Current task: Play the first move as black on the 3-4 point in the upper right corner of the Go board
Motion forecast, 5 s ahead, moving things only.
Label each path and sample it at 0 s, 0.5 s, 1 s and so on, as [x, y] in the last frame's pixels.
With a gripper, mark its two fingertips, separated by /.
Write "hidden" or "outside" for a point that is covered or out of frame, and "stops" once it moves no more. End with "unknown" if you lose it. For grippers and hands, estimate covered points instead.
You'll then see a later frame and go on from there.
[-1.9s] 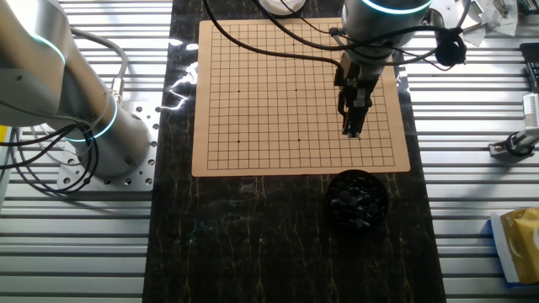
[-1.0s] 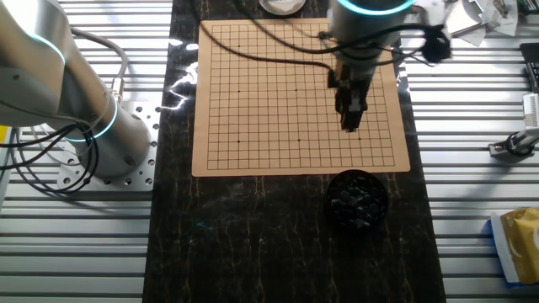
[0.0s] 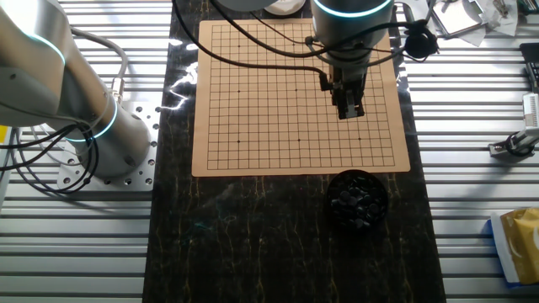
gripper: [344, 112]/[344, 112] [345, 112]/[345, 112] [345, 112]/[345, 112] [344, 112]/[344, 112] [344, 112]/[344, 112] [344, 112]/[344, 112] [345, 112]/[345, 112] [345, 112]/[345, 112] [345, 117]/[345, 117] [346, 130]/[346, 130] [353, 149]/[353, 149]

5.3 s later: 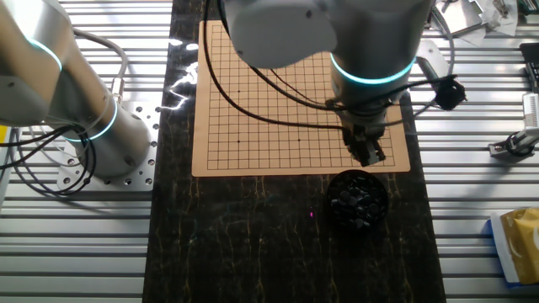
gripper: [356, 154]/[356, 154] [355, 163]/[355, 163] [352, 178]/[352, 178] [347, 185]/[347, 185] [350, 185]/[355, 190] [357, 186]/[363, 191] [357, 185]/[363, 191] [361, 185]/[367, 191] [355, 166]/[363, 173] [362, 165]/[385, 180] [369, 159]/[393, 176]

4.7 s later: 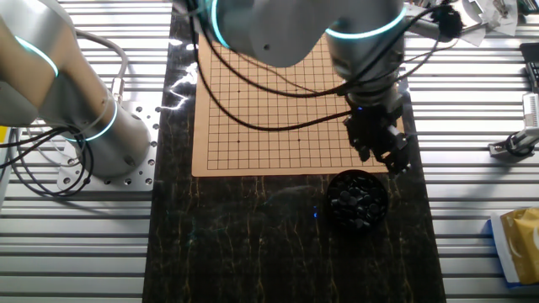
gripper: [367, 160]/[391, 176] [368, 156]/[392, 174] [372, 154]/[395, 174] [373, 147]/[398, 175] [370, 144]/[401, 176] [370, 147]/[398, 176] [370, 153]/[392, 178] [368, 174]/[379, 189] [358, 180]/[373, 202] [353, 192]/[364, 207] [353, 194]/[364, 208]

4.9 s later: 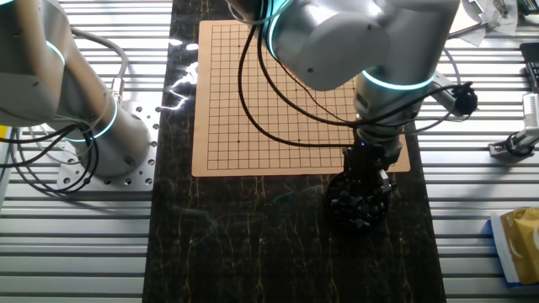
gripper: [354, 193]/[364, 208] [353, 195]/[364, 208] [357, 200]/[363, 207] [357, 198]/[363, 205] [359, 199]/[364, 205] [356, 194]/[366, 207] [351, 190]/[369, 210] [352, 191]/[369, 211] [354, 197]/[365, 211] [354, 200]/[364, 211] [356, 204]/[361, 211]

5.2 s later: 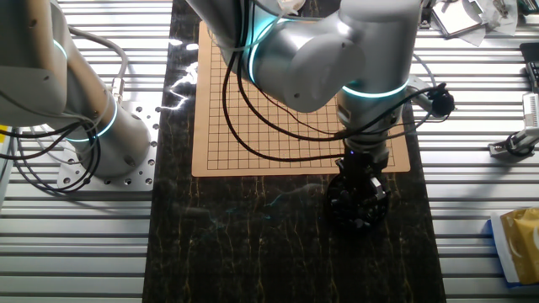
gripper: [356, 205]/[361, 212] [355, 206]/[360, 212] [355, 207]/[361, 213] [355, 206]/[361, 212] [356, 207]/[361, 212] [359, 210]/[359, 210] [359, 207]/[359, 207] [354, 202]/[361, 208] [351, 198]/[364, 210] [340, 208]/[347, 214] [347, 194]/[354, 200]

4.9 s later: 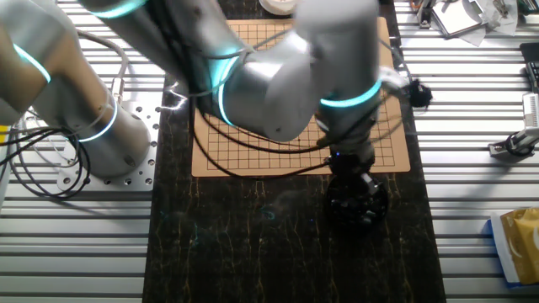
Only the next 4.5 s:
gripper: [350, 196]/[356, 201] [351, 195]/[358, 201] [358, 202]/[367, 209] [374, 179]/[389, 190] [354, 164]/[369, 176] [385, 168]/[400, 179] [390, 173]/[406, 183] [394, 171]/[408, 182] [384, 159]/[397, 173] [383, 161]/[396, 175]

